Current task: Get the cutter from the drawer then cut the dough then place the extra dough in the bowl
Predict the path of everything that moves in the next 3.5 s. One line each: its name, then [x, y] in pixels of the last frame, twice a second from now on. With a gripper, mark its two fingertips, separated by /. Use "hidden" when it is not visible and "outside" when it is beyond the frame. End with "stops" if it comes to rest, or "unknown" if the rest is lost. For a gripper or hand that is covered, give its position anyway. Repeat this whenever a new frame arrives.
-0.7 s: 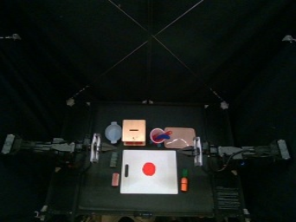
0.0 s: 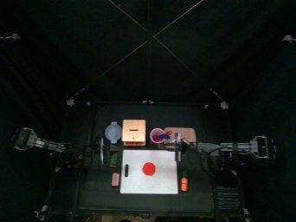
left gripper: [123, 149]/[123, 150] [127, 149]/[127, 150] [130, 149]/[130, 150] [134, 148]/[134, 149] [137, 146]/[137, 147] stops
right gripper: [158, 146]/[158, 145] [145, 140]/[145, 138] [133, 133]/[133, 132] [128, 130]/[128, 129] stops

